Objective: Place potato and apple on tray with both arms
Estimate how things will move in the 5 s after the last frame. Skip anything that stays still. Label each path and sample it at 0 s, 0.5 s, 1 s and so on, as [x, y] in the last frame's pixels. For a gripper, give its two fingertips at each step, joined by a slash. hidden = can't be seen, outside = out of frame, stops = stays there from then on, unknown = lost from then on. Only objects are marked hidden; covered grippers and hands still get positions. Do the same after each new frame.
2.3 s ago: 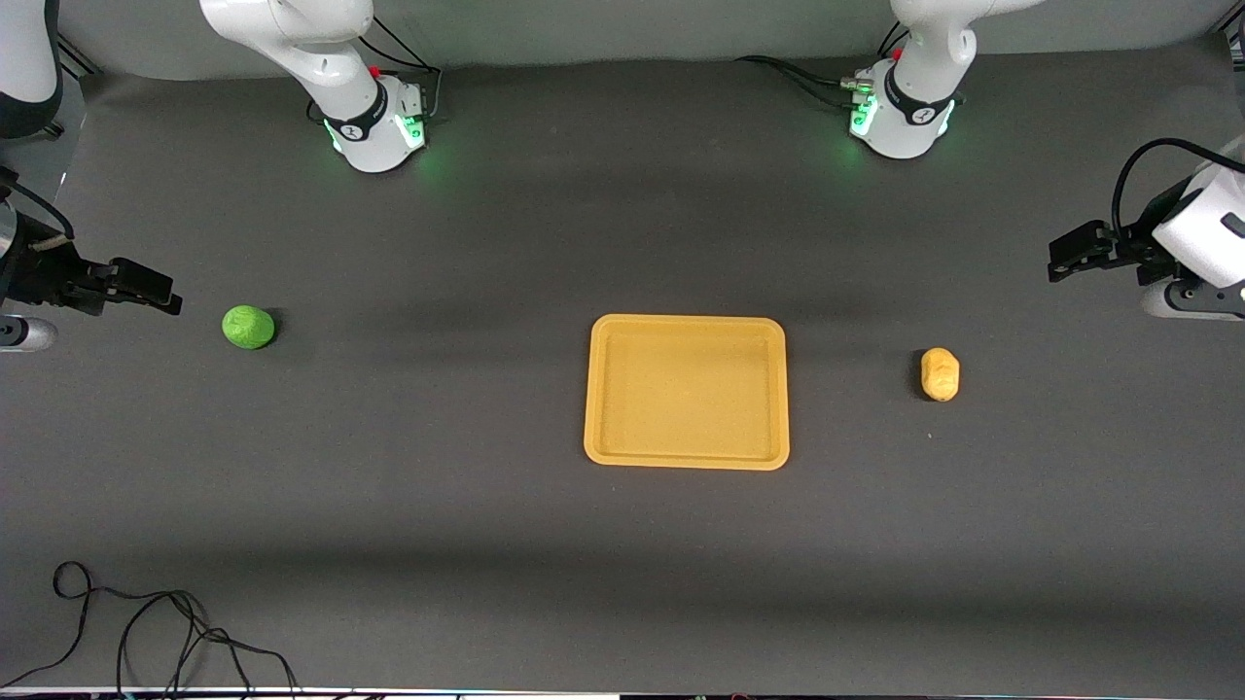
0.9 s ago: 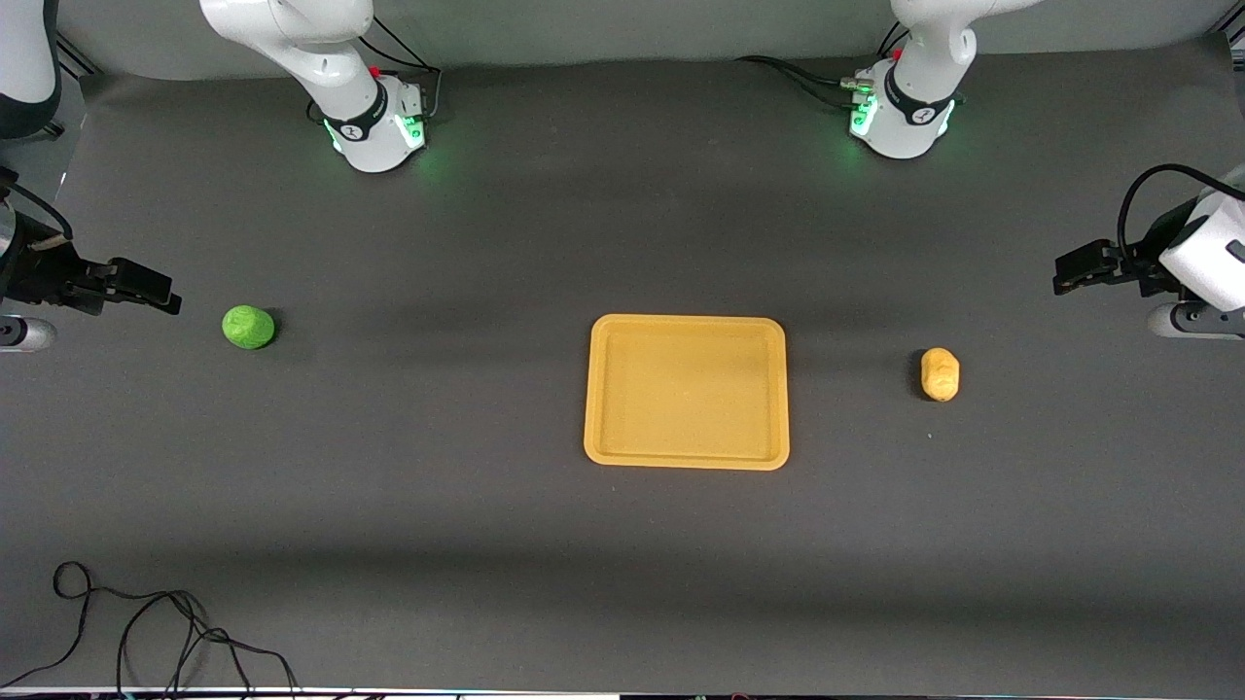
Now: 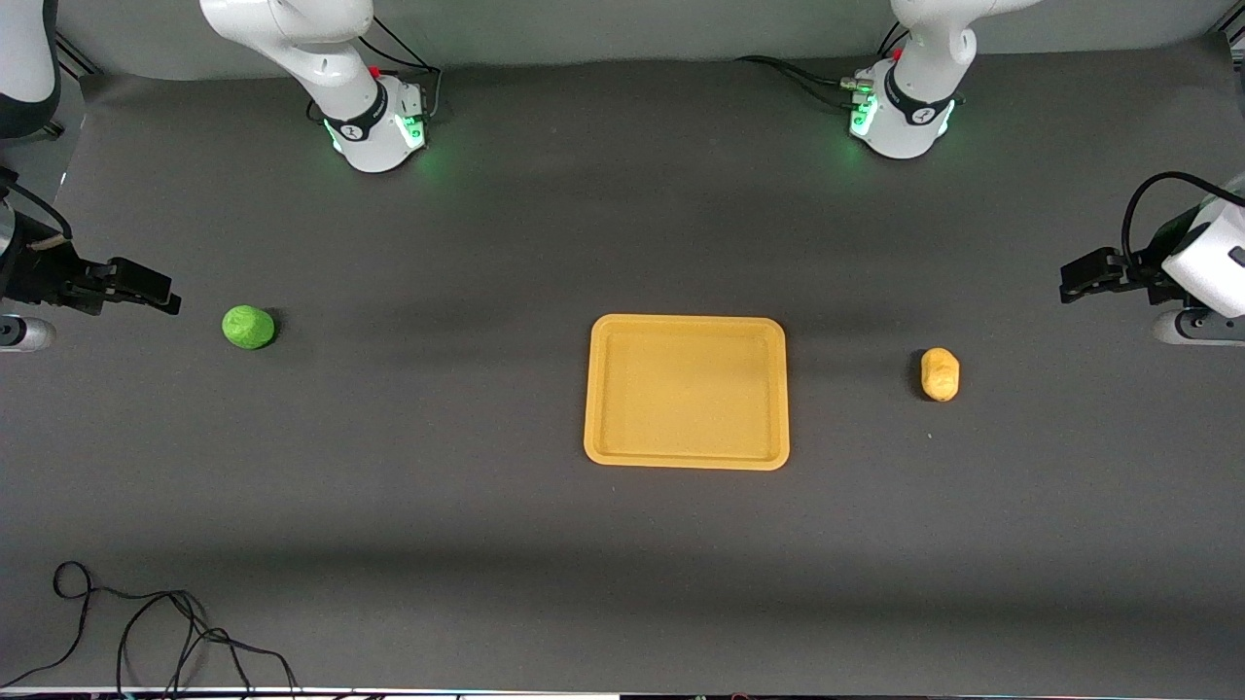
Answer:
green apple: [247, 327] [247, 327] [247, 327] [247, 327] [247, 327] [247, 327] [247, 327] [247, 327] [247, 327] [247, 327] [219, 336]
yellow potato: [940, 373] [940, 373] [940, 373] [940, 373] [940, 373] [944, 369] [949, 363] [954, 357] [859, 370] [771, 374] [761, 375]
robot's left gripper: [1067, 295]/[1148, 297] [1062, 295]/[1145, 297] [1060, 294]/[1144, 298] [1047, 294]/[1127, 297] [1001, 345]/[1069, 352] [941, 376]/[996, 385] [918, 382]/[963, 390] [936, 364]/[968, 369] [824, 378]/[860, 381] [753, 377]/[786, 379] [744, 378]/[777, 379]
robot's right gripper: [104, 307]/[175, 307] [85, 307]/[156, 307] [22, 275]/[90, 275] [43, 239]/[110, 235] [48, 246]/[113, 239] [95, 269]/[154, 263] [152, 308]/[206, 304] [196, 332]/[244, 329] [217, 334]/[263, 332] [229, 329]/[271, 327] [221, 339]/[256, 335]

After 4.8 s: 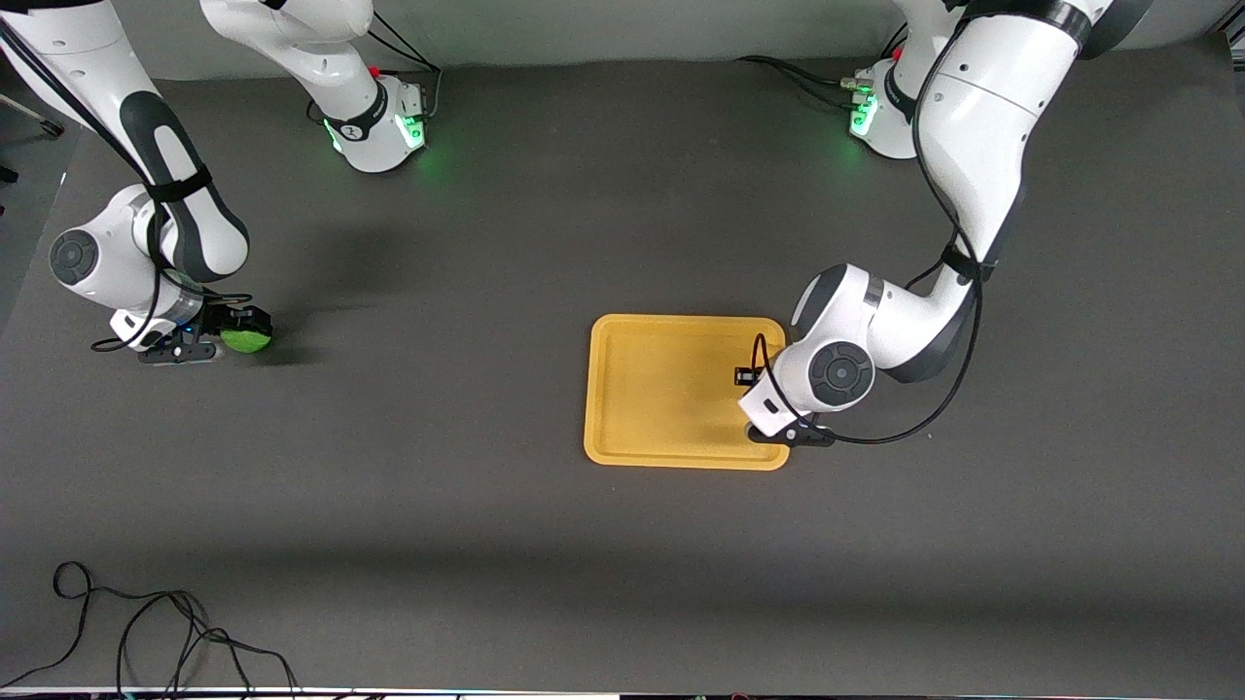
green apple: [245, 331] [172, 345] [91, 342] [168, 357] [324, 348] [579, 314] [675, 321] [681, 369] [678, 388] stops
robot's left gripper: [749, 379]/[781, 380] [743, 379]/[775, 381] [736, 380]/[784, 383] [775, 377]/[834, 377] [953, 321]/[1031, 325] [1054, 278]/[1138, 285] [1064, 281]/[1143, 290] [1059, 304]/[1134, 313] [1083, 298]/[1160, 304] stops
robot's right gripper: [231, 333]/[266, 331] [162, 349]/[201, 342] [79, 347]/[129, 336] [153, 365]/[206, 355] [299, 351]/[355, 347] [554, 319]/[604, 327] [652, 323]/[698, 329] [662, 372]/[701, 377] [655, 389]/[693, 395] [650, 378]/[702, 387] [594, 290]/[659, 304]

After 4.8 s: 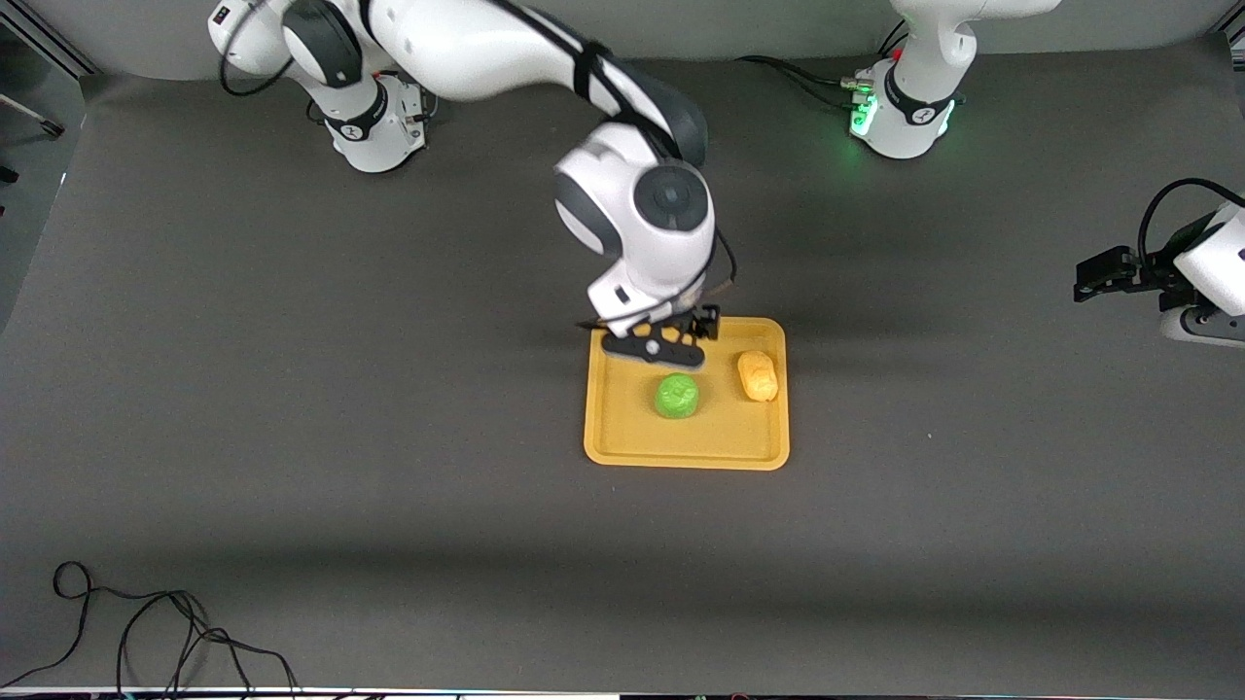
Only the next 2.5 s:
robot's left gripper: [1080, 295]/[1159, 303] [1070, 292]/[1151, 303] [1061, 288]/[1143, 302] stops
robot's right gripper: [628, 327]/[688, 338] [452, 286]/[525, 299] [223, 323]/[296, 329] [122, 318]/[188, 322] [114, 317]/[182, 320] [112, 315]/[181, 318]

